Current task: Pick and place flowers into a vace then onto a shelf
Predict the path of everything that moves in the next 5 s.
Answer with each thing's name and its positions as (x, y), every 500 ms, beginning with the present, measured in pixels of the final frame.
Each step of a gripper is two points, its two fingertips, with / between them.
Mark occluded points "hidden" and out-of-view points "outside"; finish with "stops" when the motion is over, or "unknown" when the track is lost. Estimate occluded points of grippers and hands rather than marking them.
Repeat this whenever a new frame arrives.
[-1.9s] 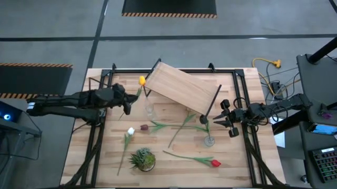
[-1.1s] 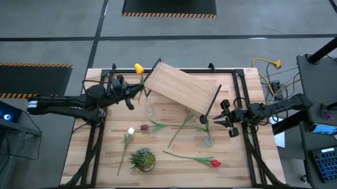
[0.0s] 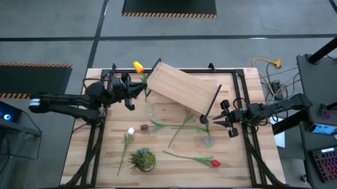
yellow tulip: (143, 80) (152, 86) (155, 93) (153, 96) (152, 97) (153, 97) (149, 95) (145, 95) stops
robot's left gripper: (145, 83)/(145, 83) (154, 89)/(154, 89) (156, 95)/(156, 95) (153, 98)/(153, 98) (153, 98)/(153, 98) (153, 97)/(154, 100) (150, 91)/(151, 98) (144, 91)/(145, 99) (141, 97)/(142, 104) (140, 103)/(141, 108) (128, 115)/(134, 118)

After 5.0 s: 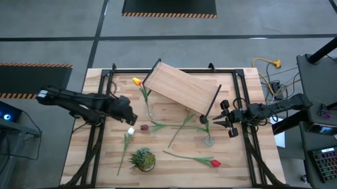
white tulip: (125, 148) (125, 148) (125, 148) (125, 148) (125, 148) (125, 147) (123, 144) (125, 137) (135, 130) (143, 120) (148, 107)
robot's left gripper: (128, 115)/(134, 118) (120, 135)/(127, 139) (119, 146)/(126, 148) (122, 147)/(129, 150) (123, 147)/(129, 150) (123, 147)/(126, 148) (124, 147)/(124, 147) (125, 140)/(125, 140) (139, 128)/(139, 128) (149, 116)/(149, 116) (150, 102)/(150, 102)

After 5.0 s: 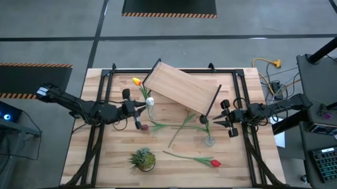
robot's left gripper: (150, 102)/(150, 102) (150, 104)/(150, 104) (147, 106)/(147, 106) (146, 106)/(147, 108) (142, 99)/(146, 106) (142, 94)/(145, 103) (161, 110)/(162, 120) (170, 118)/(170, 127) (172, 117)/(170, 125) (171, 113)/(166, 116) (162, 117)/(155, 115)

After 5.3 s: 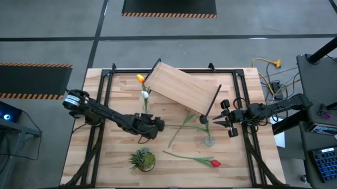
robot's left gripper: (161, 118)/(154, 116) (166, 121)/(160, 121) (171, 119)/(170, 126) (168, 122)/(168, 130) (160, 124)/(160, 131) (159, 124)/(160, 131) (160, 125)/(161, 131) (161, 127)/(161, 130) (161, 128)/(161, 128) stops

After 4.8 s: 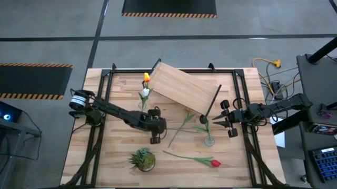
purple tulip: (167, 128) (169, 128) (169, 127) (169, 125) (168, 120) (171, 110) (174, 100) (176, 95) stops
robot's left gripper: (163, 128)/(163, 128) (163, 127)/(163, 127) (164, 126)/(164, 126) (163, 123)/(163, 123) (161, 120)/(161, 120) (163, 107)/(163, 107) (166, 99)/(166, 99) (168, 95)/(168, 95) (168, 95)/(168, 95) (168, 95)/(168, 95) (167, 92)/(168, 96)
robot's right gripper: (213, 122)/(212, 120) (213, 122)/(212, 120) (213, 122)/(212, 119) (216, 122)/(214, 115) (219, 119)/(217, 111) (216, 115)/(214, 106) (196, 109)/(195, 101) (185, 99)/(184, 91) (181, 100)/(180, 92) (182, 94)/(182, 94) (185, 93)/(185, 93)

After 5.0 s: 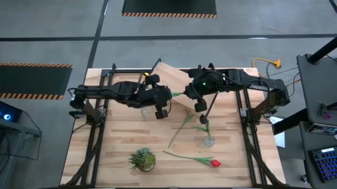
purple tulip: (178, 94) (184, 89) (191, 83) (193, 82) (194, 83) (195, 84) (194, 84) (194, 84) (191, 82) (185, 77) (167, 74)
robot's left gripper: (167, 92)/(168, 96) (152, 85)/(155, 91) (141, 84)/(143, 90) (147, 88)/(148, 94) (167, 81)/(171, 94) (185, 76)/(190, 90) (188, 71)/(191, 86) (187, 69)/(191, 84) (188, 74)/(189, 78) (183, 71)/(183, 71) (161, 68)/(161, 68)
robot's right gripper: (185, 93)/(185, 93) (191, 88)/(191, 88) (198, 84)/(198, 84) (195, 86)/(195, 86) (196, 86)/(196, 86) (197, 85)/(197, 85) (197, 86)/(197, 86) (197, 86)/(197, 86) (197, 86)/(197, 86) (197, 87)/(198, 83) (210, 96)/(210, 89)

